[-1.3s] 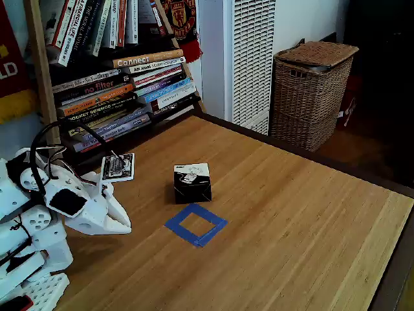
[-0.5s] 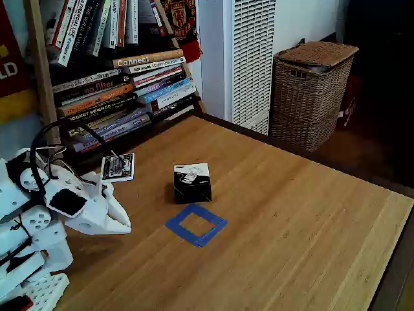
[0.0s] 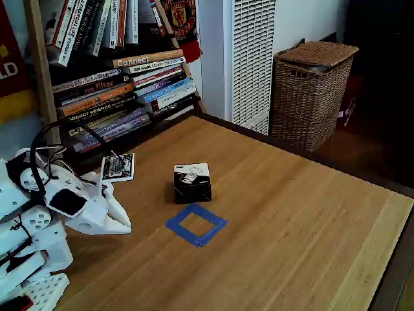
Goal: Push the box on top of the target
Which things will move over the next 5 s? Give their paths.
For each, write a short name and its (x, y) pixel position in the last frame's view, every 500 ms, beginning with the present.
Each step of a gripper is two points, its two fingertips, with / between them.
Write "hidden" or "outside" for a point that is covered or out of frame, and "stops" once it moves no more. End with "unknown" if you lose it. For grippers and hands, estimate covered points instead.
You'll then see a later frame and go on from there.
gripper: (131, 226)/(131, 226) (131, 226)/(131, 226) (137, 217)/(137, 217) (138, 205)/(138, 205) (136, 192)/(136, 192) (150, 165)/(150, 165) (182, 143)/(182, 143) (193, 140)/(193, 140) (197, 139)/(197, 139) (193, 145)/(193, 145) (197, 146)/(197, 146)

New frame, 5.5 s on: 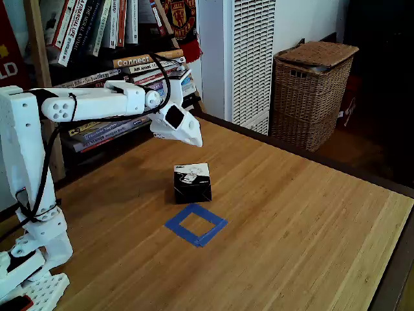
black and white box: (192, 183) (192, 183) (192, 183) (191, 184) (189, 190) (188, 194) (186, 196) (186, 198) stops
gripper: (196, 146)/(196, 146) (193, 160)/(193, 160) (194, 161)/(194, 161) (195, 167)/(195, 167) (194, 174)/(194, 174) (196, 176)/(196, 176) (198, 182)/(198, 182) (199, 183)/(199, 183) (202, 182)/(202, 182) (204, 185)/(204, 185) (207, 187)/(207, 187)

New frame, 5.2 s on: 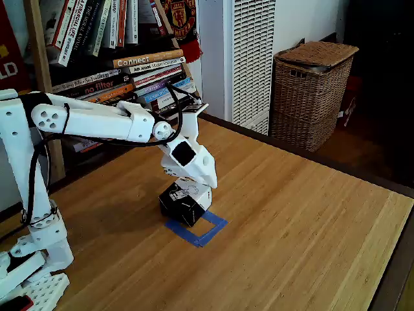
gripper: (209, 188)/(209, 188) (208, 195)/(208, 195) (210, 186)/(210, 186) (208, 177)/(208, 177) (196, 178)/(196, 178) (188, 159)/(188, 159) (173, 159)/(173, 159) (163, 179)/(163, 179) (164, 183)/(164, 183) (167, 187)/(167, 187) (171, 190)/(171, 190)

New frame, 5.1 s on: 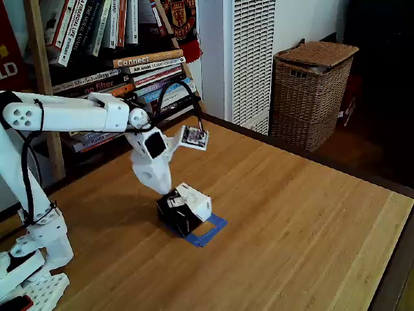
black and white box: (184, 209) (187, 213) (188, 214) (188, 214) (191, 215) stops
gripper: (172, 190)/(172, 190) (175, 194)/(175, 194) (177, 195)/(177, 195) (179, 191)/(179, 191) (185, 189)/(185, 189) (185, 190)/(185, 190) (181, 191)/(181, 191) (167, 199)/(167, 199) (166, 200)/(166, 200) (171, 204)/(171, 204) (173, 204)/(173, 204)

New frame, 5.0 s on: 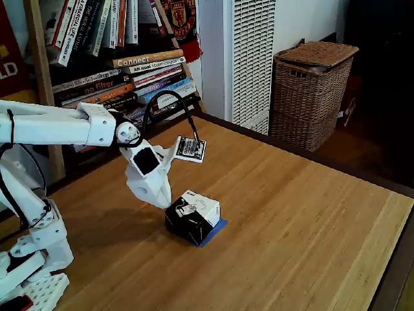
gripper: (173, 204)/(173, 204) (176, 197)/(176, 197) (184, 189)/(184, 189) (186, 189)/(186, 189) (189, 190)/(189, 190) (193, 173)/(193, 173) (177, 158)/(177, 158) (163, 161)/(163, 161) (148, 164)/(148, 164) (140, 173)/(140, 173) (139, 181)/(139, 181)

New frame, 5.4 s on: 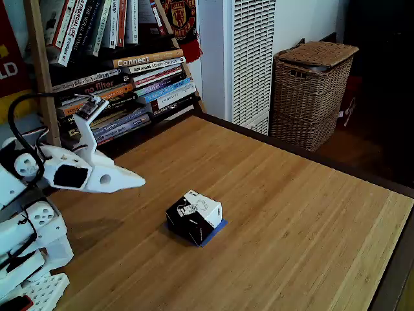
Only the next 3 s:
gripper: (140, 184)/(140, 184) (141, 186)/(141, 186) (135, 202)/(135, 202) (123, 218)/(123, 218) stops

